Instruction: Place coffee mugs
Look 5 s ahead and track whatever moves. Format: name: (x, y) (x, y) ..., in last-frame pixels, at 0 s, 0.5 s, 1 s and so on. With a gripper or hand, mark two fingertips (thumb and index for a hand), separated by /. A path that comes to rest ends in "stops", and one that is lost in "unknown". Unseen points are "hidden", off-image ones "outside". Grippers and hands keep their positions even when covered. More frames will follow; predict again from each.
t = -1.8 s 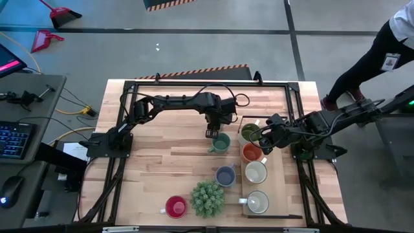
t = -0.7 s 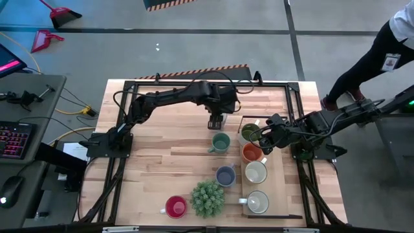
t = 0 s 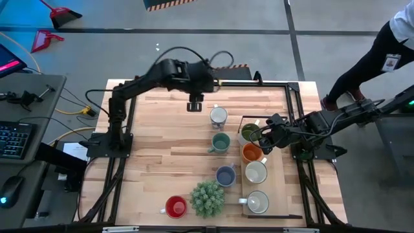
white mug with red interior: (175, 206) (175, 206) (175, 206) (175, 206) (175, 206) (175, 206) (175, 206) (175, 206) (175, 206) (174, 205) (170, 196)
robot's left gripper: (203, 87)/(203, 95) (194, 97)/(194, 105) (163, 123)/(162, 131) (155, 160)/(155, 166) (175, 180)/(174, 187) (170, 189)/(168, 197) (175, 191)/(175, 199) (177, 193)/(177, 202) (184, 193)/(184, 201) (181, 194)/(181, 199) (173, 190)/(173, 191)
robot's right gripper: (258, 139)/(261, 137) (257, 139)/(260, 137) (257, 140)/(259, 137) (264, 149)/(266, 145) (260, 141)/(262, 137) (251, 152)/(251, 148) (252, 156)/(252, 152) (252, 158)/(252, 154) (252, 158)/(252, 154) (253, 156)/(254, 152) (255, 153)/(255, 149)

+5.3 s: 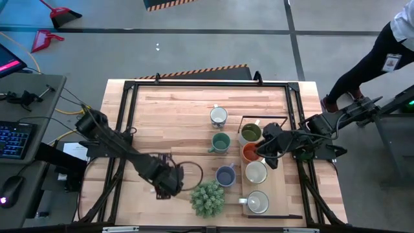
white mug with red interior: (166, 186) (177, 159) (187, 137) (195, 137) stops
robot's left gripper: (170, 177)/(170, 178) (183, 144)/(183, 145) (189, 126)/(189, 126) (197, 130)/(197, 130) (200, 130)/(200, 131) (200, 128)/(200, 133) (196, 121)/(197, 129) (169, 117)/(170, 126) (146, 137)/(148, 144) (146, 133)/(148, 141) (144, 129)/(146, 136)
robot's right gripper: (254, 151)/(255, 147) (253, 146)/(254, 142) (251, 138)/(252, 134) (249, 136)/(250, 132) (250, 136)/(251, 133) (250, 137)/(251, 133) (249, 136)/(250, 132) (242, 134)/(243, 130) (225, 113)/(227, 109) (226, 110)/(228, 106) (209, 110)/(211, 106)

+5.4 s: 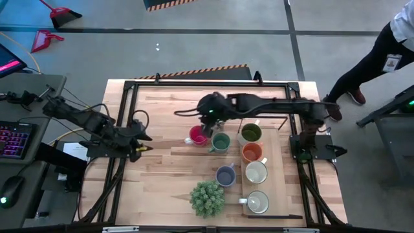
white mug with red interior: (198, 136) (198, 136) (198, 136) (198, 136) (198, 136) (198, 136) hidden hidden hidden hidden (264, 135)
robot's left gripper: (152, 140)/(153, 148) (152, 143)/(152, 151) (157, 161)/(156, 169) (171, 166)/(169, 175) (180, 167)/(179, 176) (182, 165)/(181, 175) (183, 162)/(182, 171) (185, 160)/(184, 170) (187, 158)/(185, 168) stops
robot's right gripper: (200, 119)/(201, 115) (197, 128)/(198, 124) (198, 127)/(200, 123) (198, 130)/(200, 126) (199, 130)/(200, 126) (199, 130)/(200, 126) (197, 129)/(197, 129) (200, 115)/(200, 115) (238, 109)/(238, 109) (261, 123)/(261, 123) (274, 134)/(274, 134)

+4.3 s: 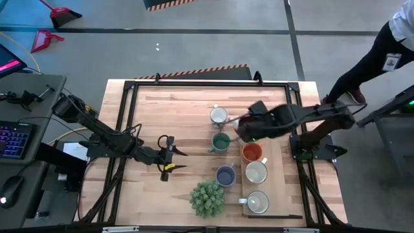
white mug with red interior: hidden (260, 133) (269, 138) (273, 141) (273, 141) (273, 141) (274, 140) (274, 138) stops
robot's right gripper: (252, 120)/(252, 120) (270, 129)/(270, 129) (278, 136)/(278, 136) (284, 139)/(284, 139) (283, 142)/(283, 142) (283, 143)/(283, 143) (283, 145)/(283, 145) (283, 142)/(283, 142) (279, 138)/(281, 138) stops

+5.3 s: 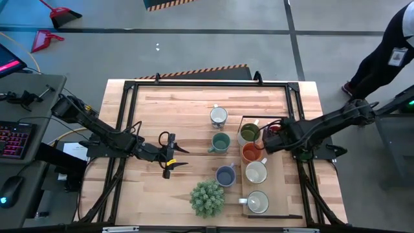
white patterned mug: (219, 116) (219, 116) (219, 116) (219, 116) (219, 116) (219, 116) (219, 116) hidden hidden (223, 99) (236, 115)
robot's left gripper: (189, 154)/(188, 163) (189, 154)/(188, 163) (189, 152)/(188, 162) (186, 145)/(186, 154) (183, 155)/(181, 164) (186, 151)/(186, 159) stops
robot's right gripper: (276, 137)/(283, 139) (274, 129)/(281, 131) (241, 119)/(247, 117) (216, 111)/(222, 108) (208, 113)/(213, 108) (211, 117)/(216, 112) (210, 124)/(215, 120) (212, 127)/(214, 126) (204, 112)/(204, 112) (219, 101)/(220, 101) (224, 121)/(225, 120)

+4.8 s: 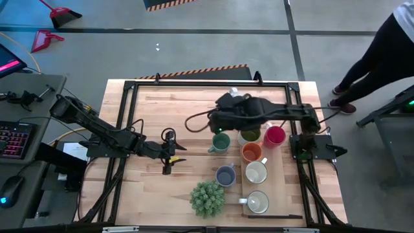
white patterned mug: (234, 102) (240, 135) hidden hidden hidden hidden (292, 190) (289, 187) (285, 193) (283, 197) (281, 199)
human hand: outside outside outside outside outside (406, 8)/(408, 12) (396, 9)/(397, 16) (390, 14)/(389, 22) (382, 12)/(380, 19) (384, 13)/(382, 20) (393, 22)/(390, 26)
robot's left gripper: (187, 151)/(186, 160) (186, 152)/(186, 160) (186, 153)/(185, 162) (186, 157)/(185, 165) (186, 158)/(184, 167) (185, 162)/(182, 171) stops
robot's right gripper: (224, 108)/(225, 108) (227, 144)/(227, 144) (236, 172)/(237, 172) (259, 205)/(259, 204) (267, 207)/(267, 207) (270, 198)/(270, 197) (280, 194)/(280, 193) (277, 191)/(278, 191) (273, 198)/(273, 198) (273, 204)/(273, 204) (269, 206)/(270, 206)

